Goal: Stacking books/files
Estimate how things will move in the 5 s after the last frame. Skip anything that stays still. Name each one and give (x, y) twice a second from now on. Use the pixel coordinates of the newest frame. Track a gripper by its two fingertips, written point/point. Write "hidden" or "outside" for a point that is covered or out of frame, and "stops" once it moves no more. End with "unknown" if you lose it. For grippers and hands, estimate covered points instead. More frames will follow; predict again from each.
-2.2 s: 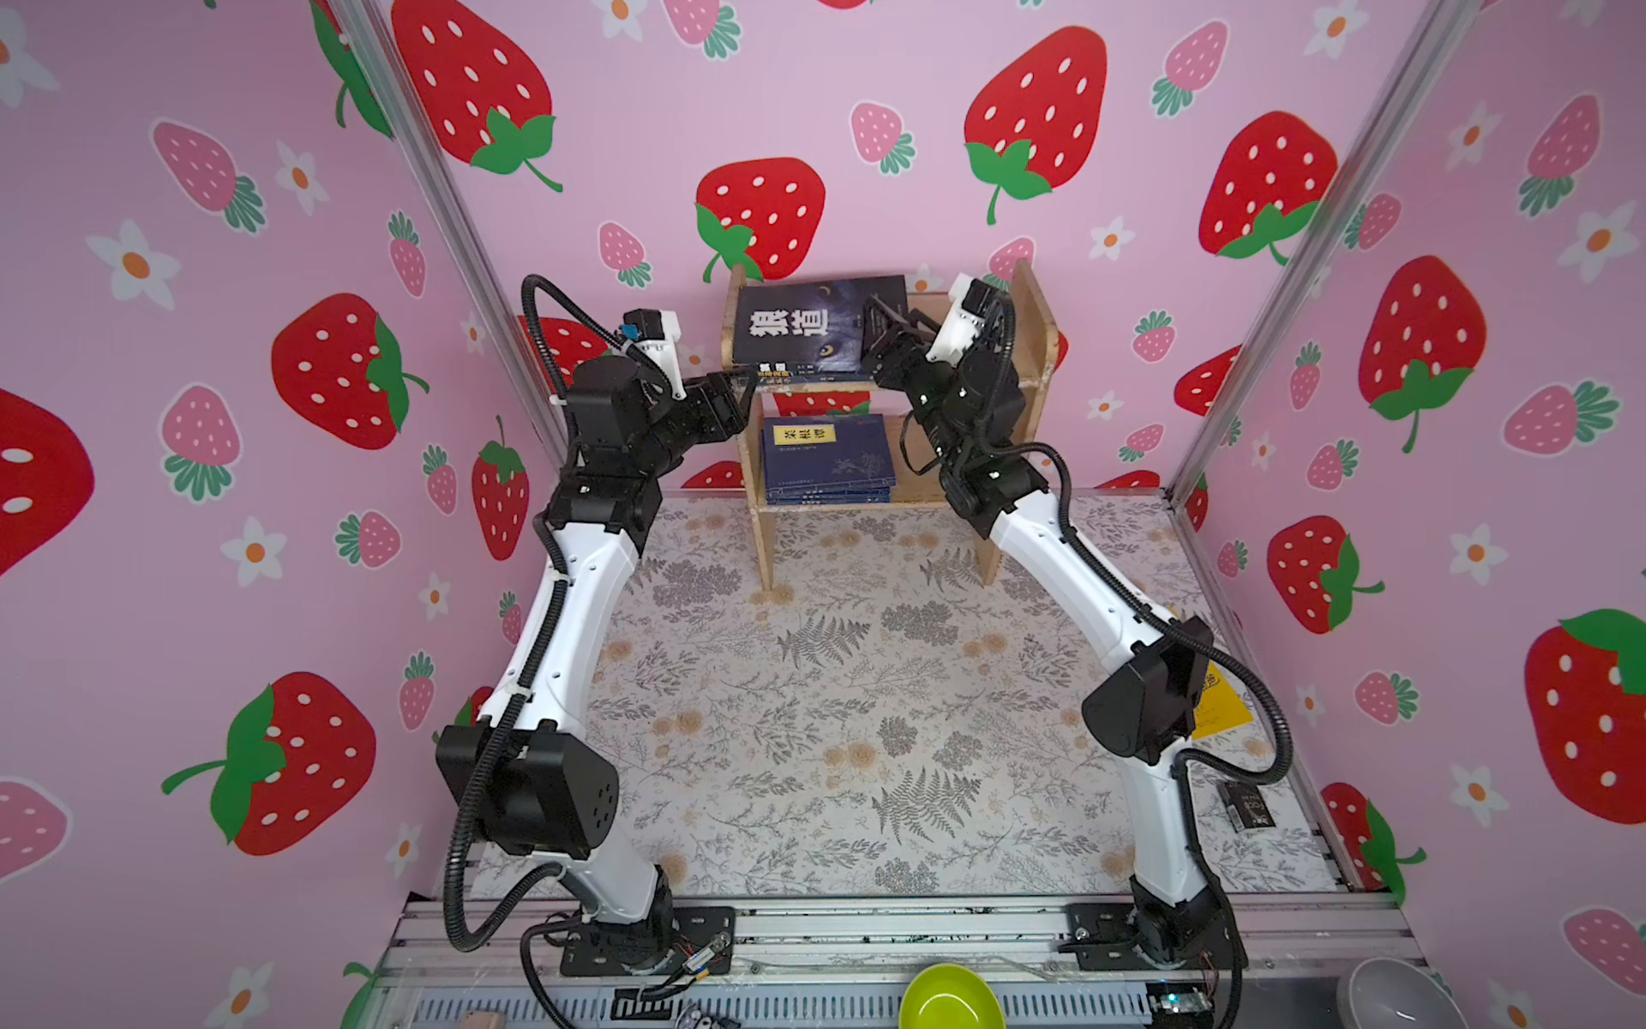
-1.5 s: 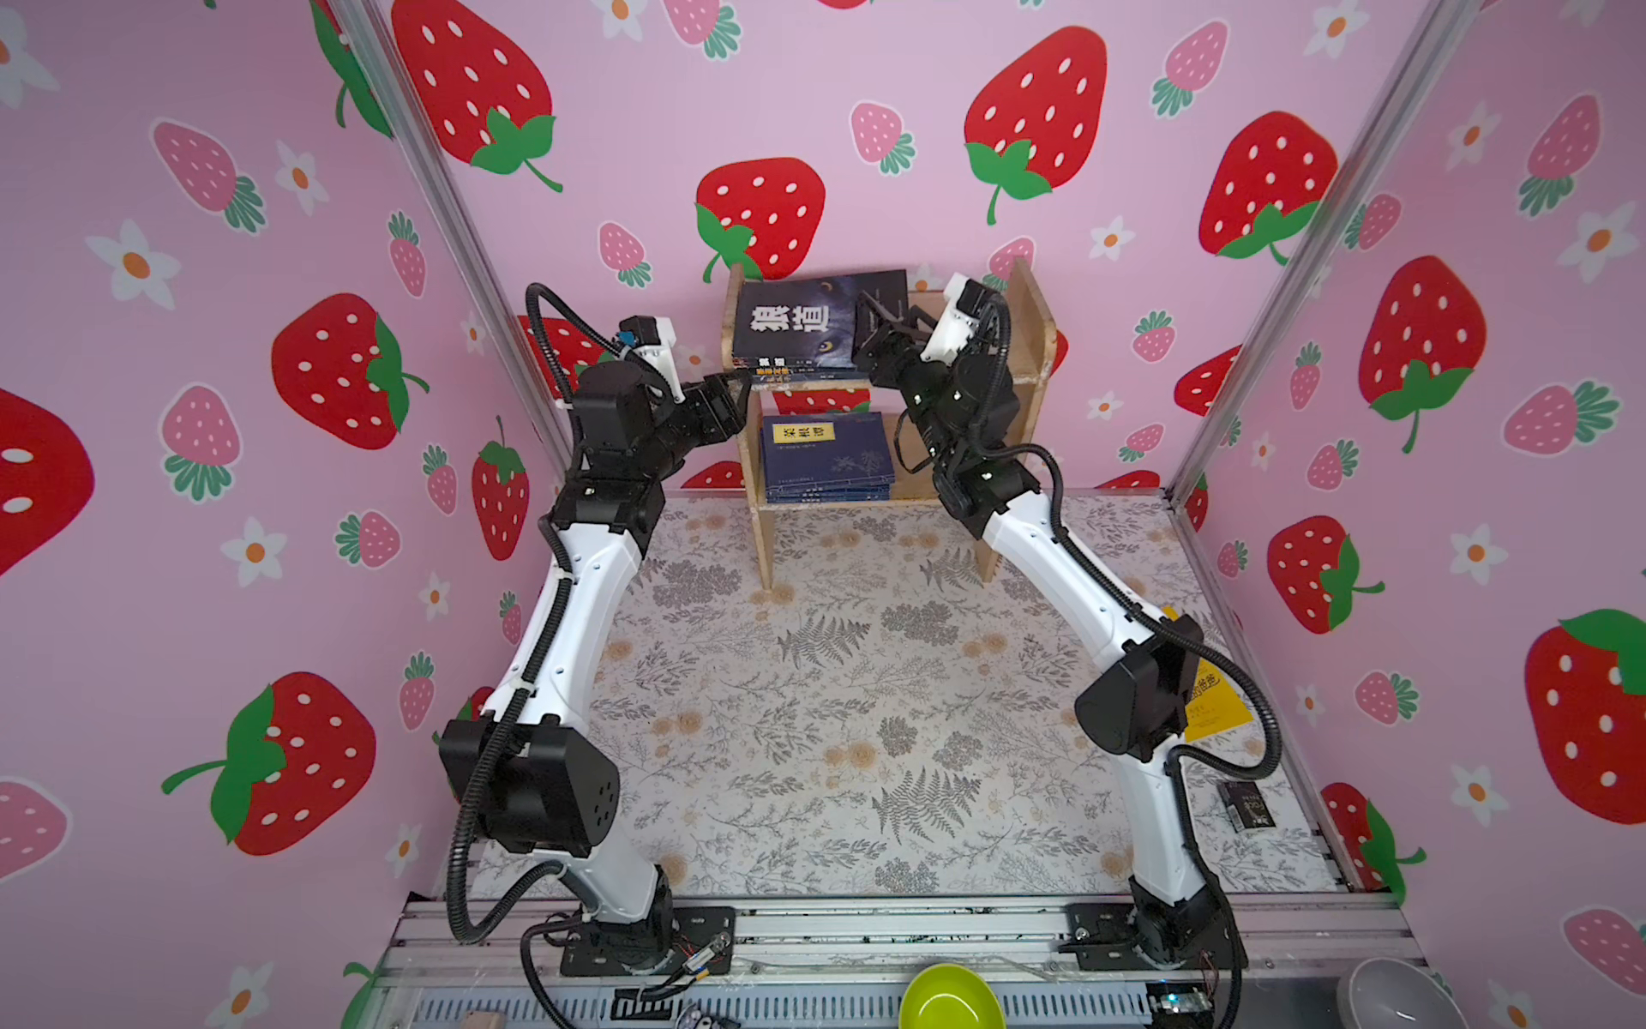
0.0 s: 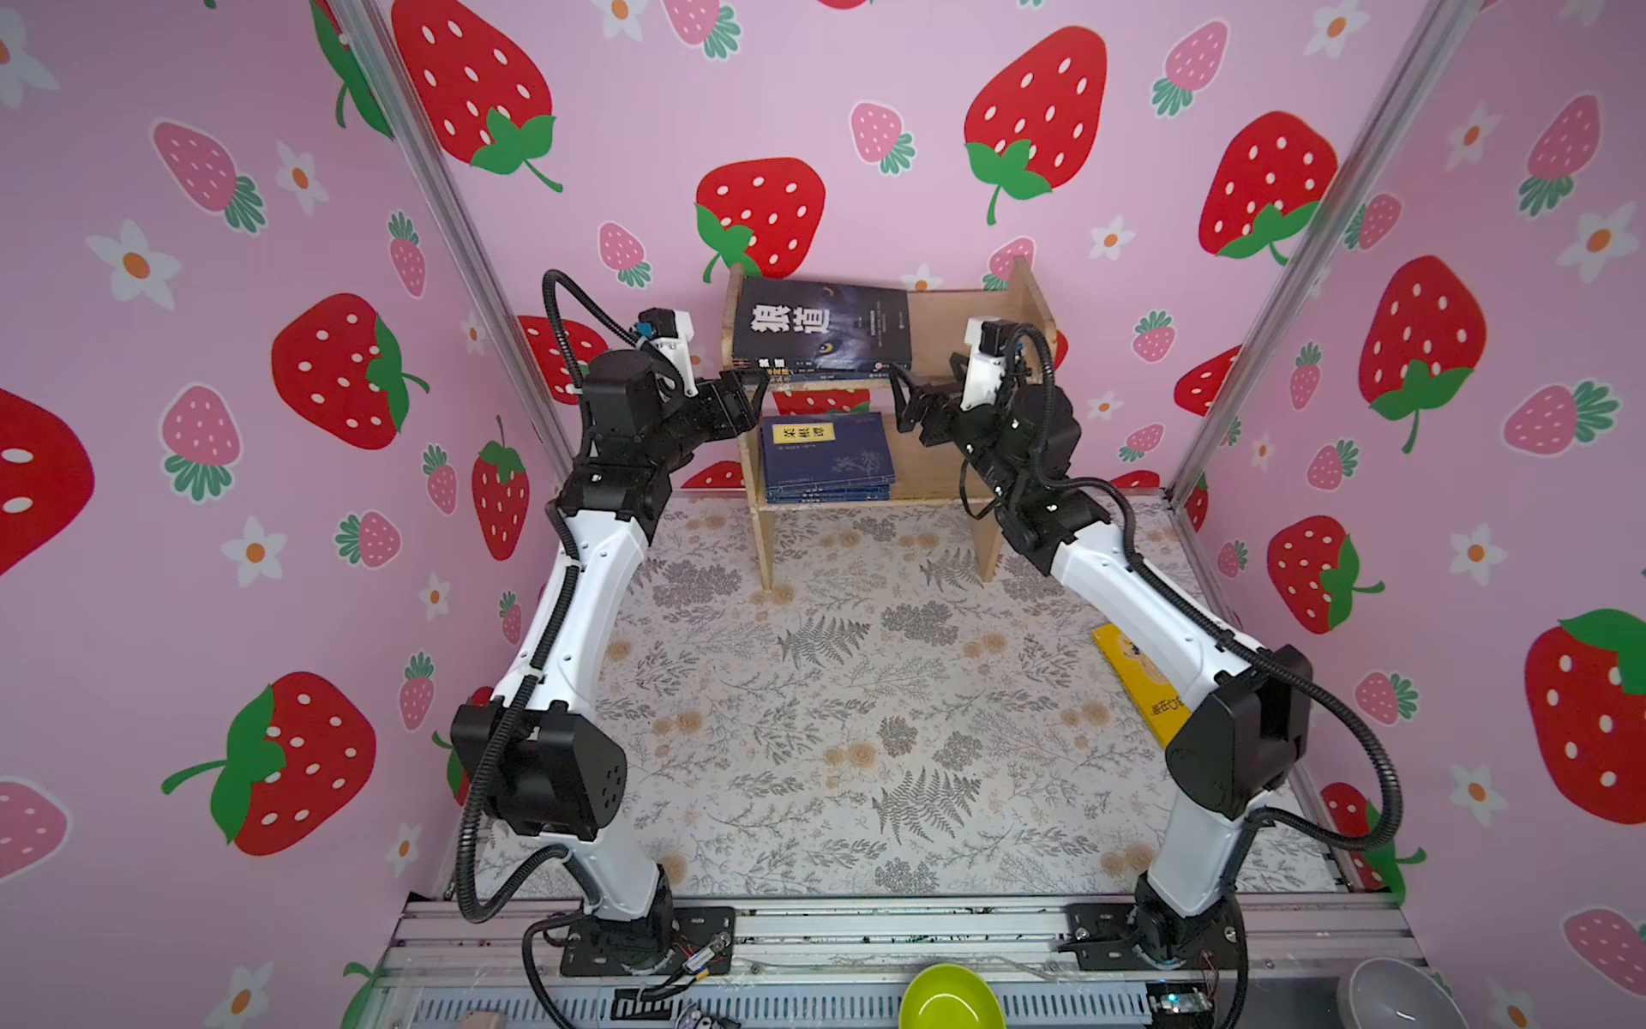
yellow book with cartoon cover: (1173, 677) (1173, 677) (1173, 677) (1173, 677) (1173, 677) (1173, 677) (1143, 678) (1043, 687) (978, 692) (958, 689) (945, 679)
robot's left gripper: (730, 383)/(769, 375) (727, 380)/(766, 372) (717, 383)/(758, 374) (712, 425)/(771, 416) (844, 561)/(901, 556) (816, 616)/(878, 608) (806, 618)/(869, 610) (828, 643)/(885, 629) (871, 678)/(922, 655) (884, 701)/(929, 677) (897, 689)/(935, 665)
robot's right gripper: (893, 366)/(951, 357) (892, 357)/(945, 351) (891, 355)/(940, 350) (1001, 412)/(1073, 415) (1177, 567)/(1231, 609) (1176, 621)/(1230, 658) (1146, 633)/(1189, 665) (1022, 657)/(1064, 680) (984, 683)/(1027, 698) (955, 683)/(996, 695) (942, 673)/(977, 684)

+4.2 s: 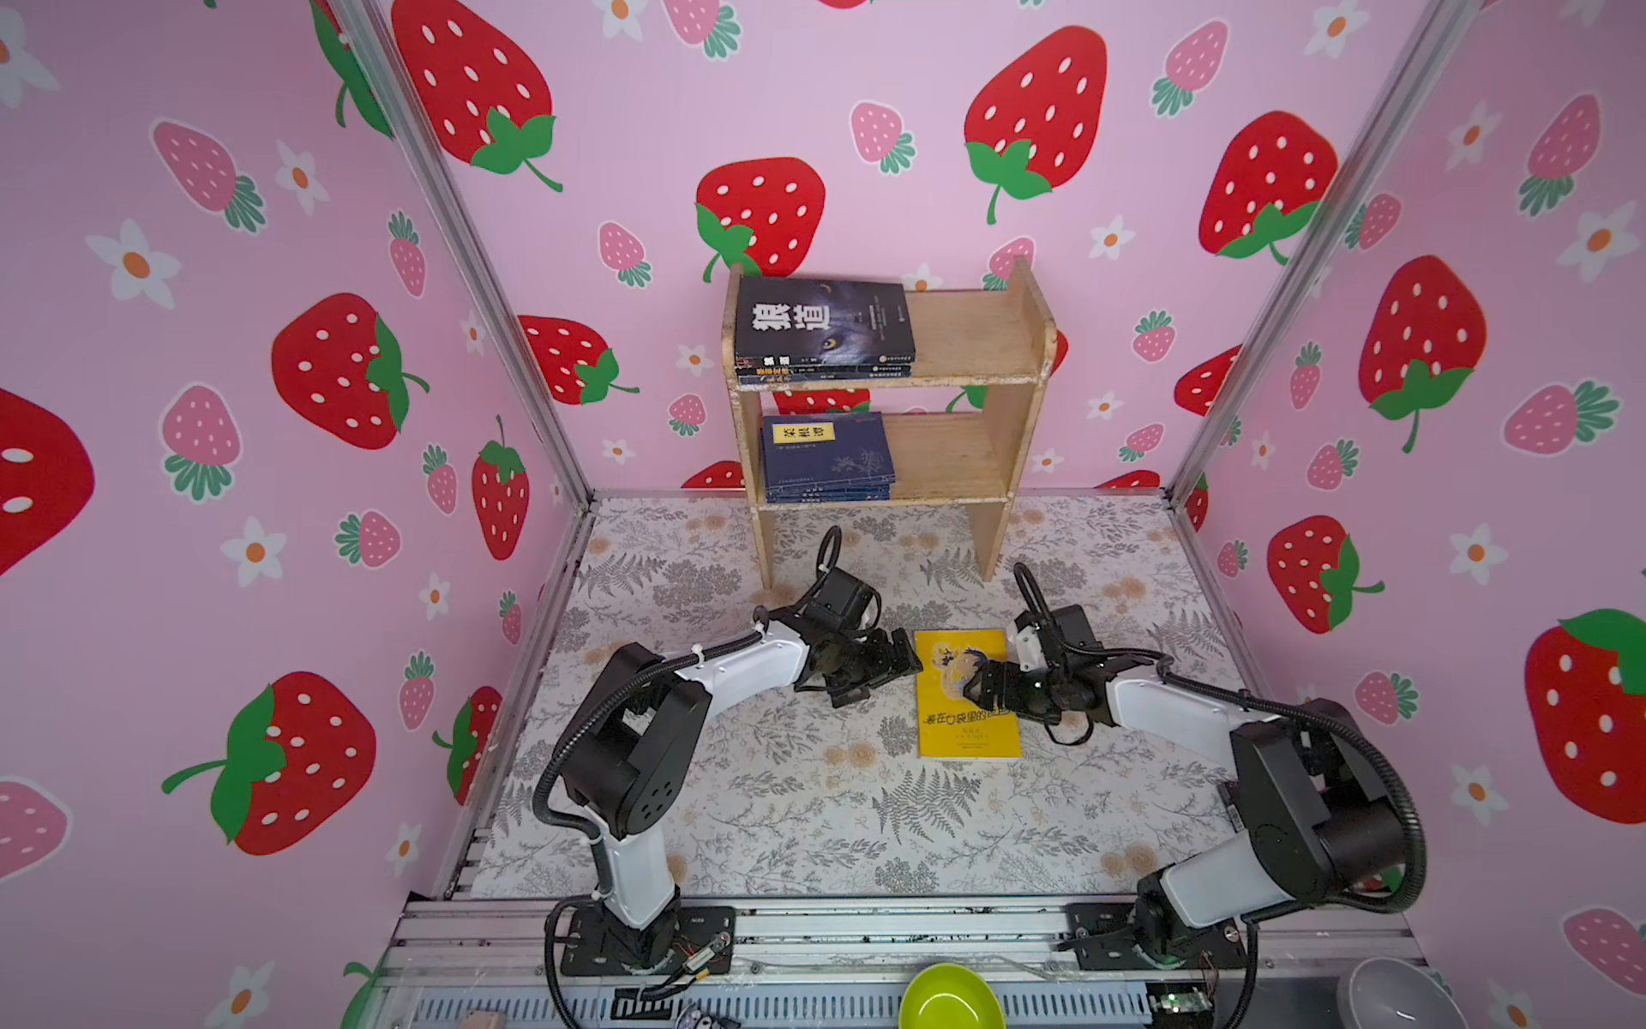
yellow book with cartoon cover: (967, 692) (952, 687) (941, 674) (921, 656) (901, 547) (881, 438) (859, 349) (838, 292) (867, 284) (879, 328) (916, 316)
robot's left gripper: (872, 693)/(922, 668) (891, 696)/(936, 673) (895, 676)/(931, 650) (903, 660)/(928, 638) (894, 665)/(899, 661) (885, 572)/(892, 571) (826, 348)/(833, 345) (832, 326)/(836, 320) (866, 321)/(869, 315) (854, 358)/(874, 330) (801, 353)/(817, 320)
robot's right gripper: (966, 692)/(1009, 704) (950, 676)/(989, 688) (936, 664)/(970, 674) (920, 656)/(951, 667) (918, 657)/(949, 668) (962, 493)/(1001, 507) (1015, 375)/(1047, 387) (908, 374)/(919, 394) (888, 366)/(887, 381) (900, 386)/(899, 391) (941, 378)/(940, 382)

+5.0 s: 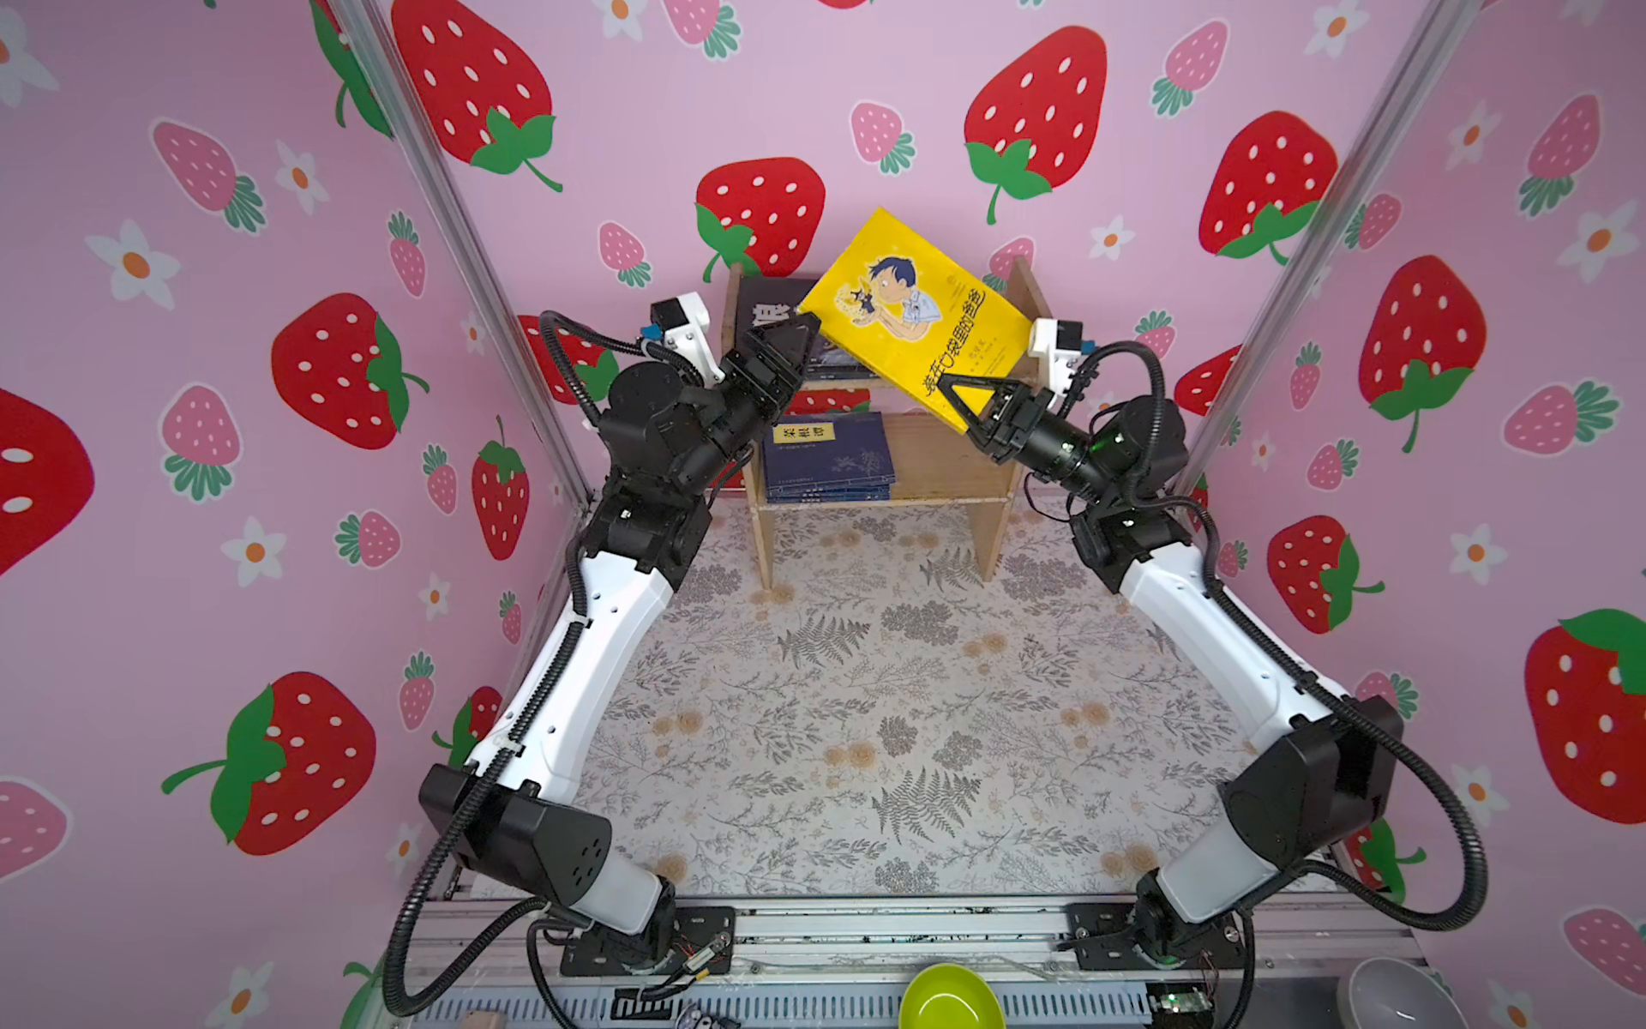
yellow book with cartoon cover: (916, 316) (890, 332) (869, 306) (829, 275) (817, 279) (817, 281) (821, 286) (823, 299) stops
robot's left gripper: (801, 353)/(817, 320) (836, 346)/(841, 334) (820, 324)/(822, 317) (785, 292)/(788, 284) (774, 300)/(776, 292) (784, 307)/(786, 299) (786, 309)/(787, 300) (786, 328)/(793, 298) (750, 332)/(757, 285) (680, 330)/(689, 283) (718, 366)/(748, 338)
robot's right gripper: (941, 378)/(940, 382) (930, 384)/(928, 389) (936, 344)/(933, 364) (964, 341)/(985, 357) (925, 340)/(950, 351) (910, 321)/(934, 332) (892, 328)/(913, 338) (896, 325)/(913, 335) (900, 329)/(915, 339) (890, 338)/(913, 348) (893, 350)/(941, 356)

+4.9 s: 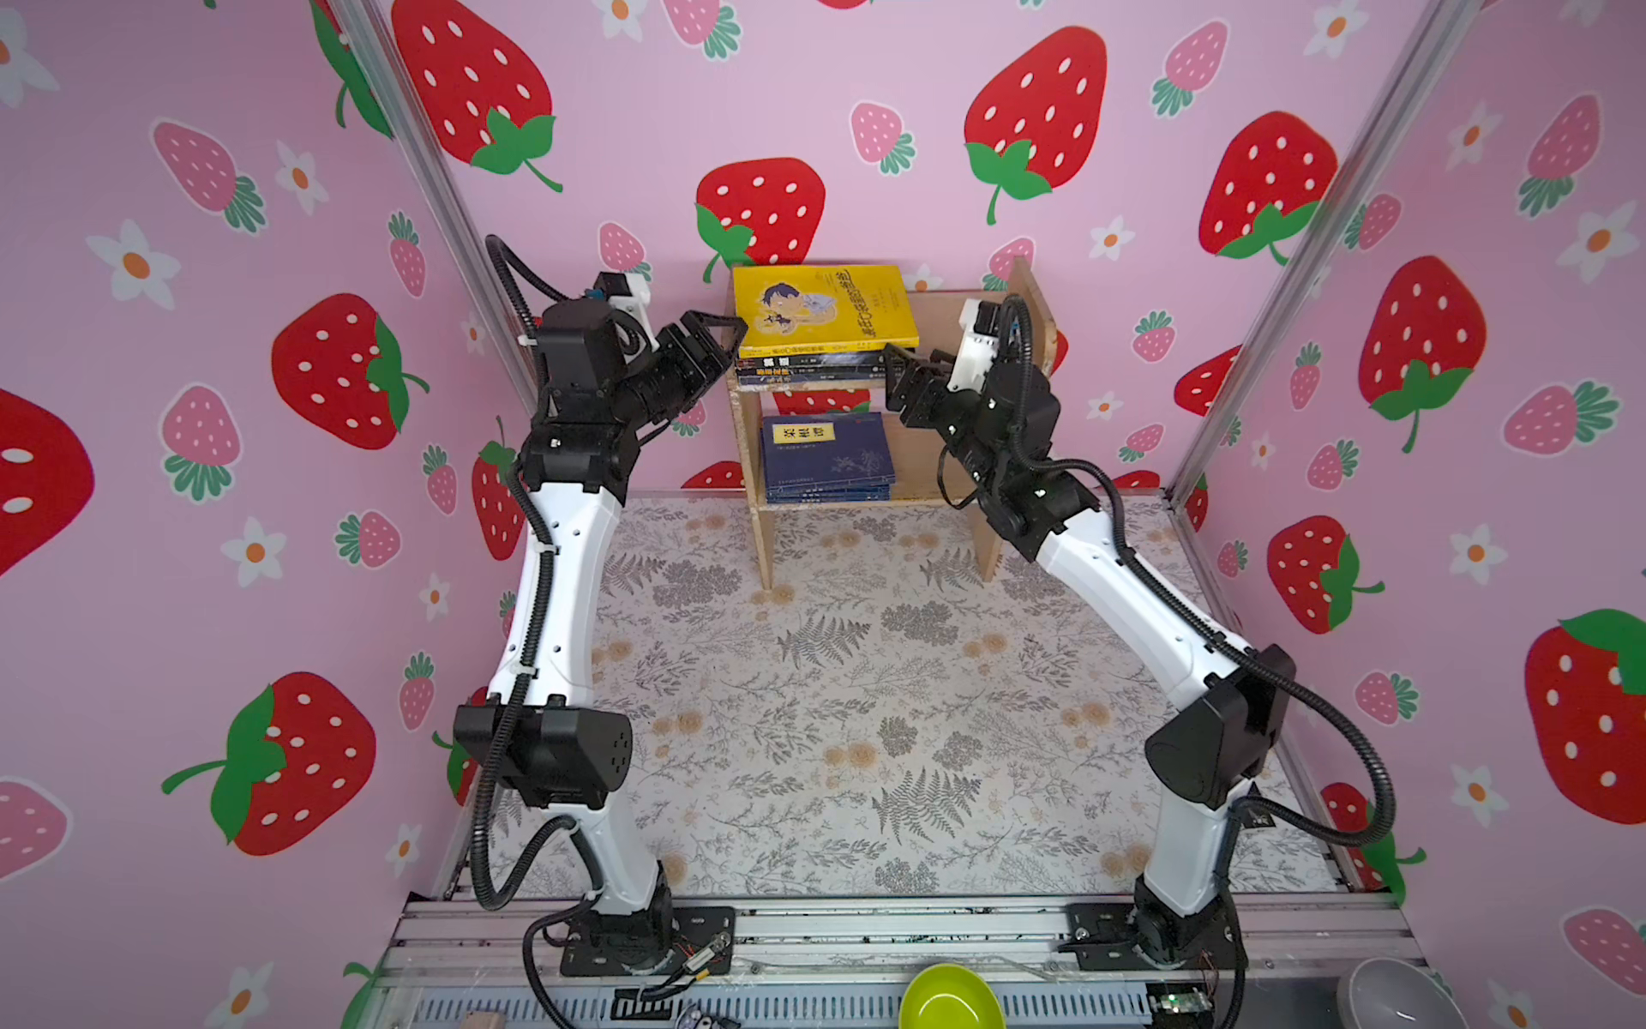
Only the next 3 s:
robot's left gripper: (717, 355)/(744, 324) (682, 464)/(738, 445) (637, 624)/(702, 610) (631, 641)/(692, 627) (645, 644)/(705, 634) stops
robot's right gripper: (887, 347)/(931, 353) (954, 459)/(1020, 464) (1079, 592)/(1151, 615) (1105, 605)/(1175, 634) (1111, 623)/(1178, 644) stops

